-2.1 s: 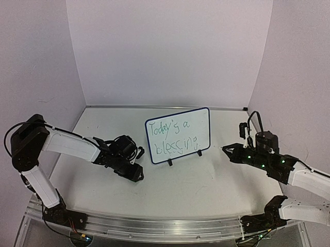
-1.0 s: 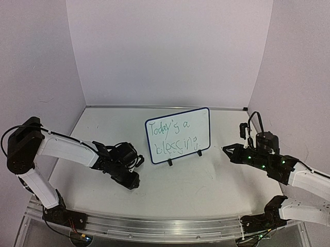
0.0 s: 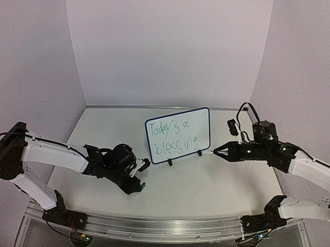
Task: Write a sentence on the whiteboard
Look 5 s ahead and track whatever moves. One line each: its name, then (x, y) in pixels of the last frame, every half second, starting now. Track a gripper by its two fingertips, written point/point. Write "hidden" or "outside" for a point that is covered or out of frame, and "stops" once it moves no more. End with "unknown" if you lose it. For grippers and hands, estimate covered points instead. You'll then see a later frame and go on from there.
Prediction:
white marker pen: (216, 152) (203, 166) (195, 174) (190, 177) (187, 179) stops
green marker cap: (143, 186) (160, 185) (167, 189) stops
left gripper: (141, 190)/(141, 186) (158, 189)/(156, 186) (164, 193)/(163, 190) stops
right gripper: (213, 153)/(213, 151) (202, 167)/(201, 165) (194, 175)/(193, 172) (189, 178)/(188, 175) (187, 180)/(185, 177) stops

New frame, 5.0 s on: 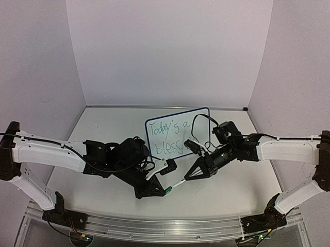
white marker pen: (186, 179) (186, 180) (185, 181) (185, 182) (185, 182) (185, 183) (185, 184) (186, 184) (184, 184) (184, 183) (169, 175)
green marker cap: (168, 190) (168, 190) (170, 190) (171, 191) (173, 191) (173, 192) (174, 193) (174, 193) (170, 193) (170, 192) (158, 184)
left gripper: (166, 195)/(164, 191) (165, 195)/(164, 191) (167, 195)/(165, 191) (169, 195)/(167, 191) (170, 195)/(168, 192) (171, 196)/(169, 192) (171, 197)/(170, 193) (172, 196)/(170, 193) (175, 192)/(171, 181) (176, 193)/(173, 183) (163, 186)/(161, 182)
right gripper: (186, 181)/(184, 178) (185, 182)/(184, 178) (184, 183)/(183, 180) (183, 184)/(182, 181) (183, 185)/(181, 182) (183, 186)/(181, 183) (183, 187)/(181, 184) (183, 187)/(181, 184) (182, 187)/(180, 183) (182, 186)/(180, 183) (194, 176)/(190, 172)

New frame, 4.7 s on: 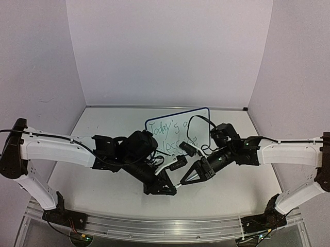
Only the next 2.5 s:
white marker pen: (184, 183) (156, 168) (128, 153) (123, 152) (128, 156) (128, 156)
green marker cap: (170, 191) (146, 178) (123, 164) (119, 163) (124, 166) (124, 166)
left gripper: (176, 193)/(174, 188) (151, 180)/(150, 176) (126, 167)/(125, 164) (120, 161)/(118, 155) (114, 152)/(112, 142) (97, 139)/(95, 126)
right gripper: (182, 185)/(180, 182) (204, 168)/(199, 164) (226, 151)/(217, 146) (234, 146)/(228, 140) (239, 143)/(234, 135) (247, 146)/(246, 135)

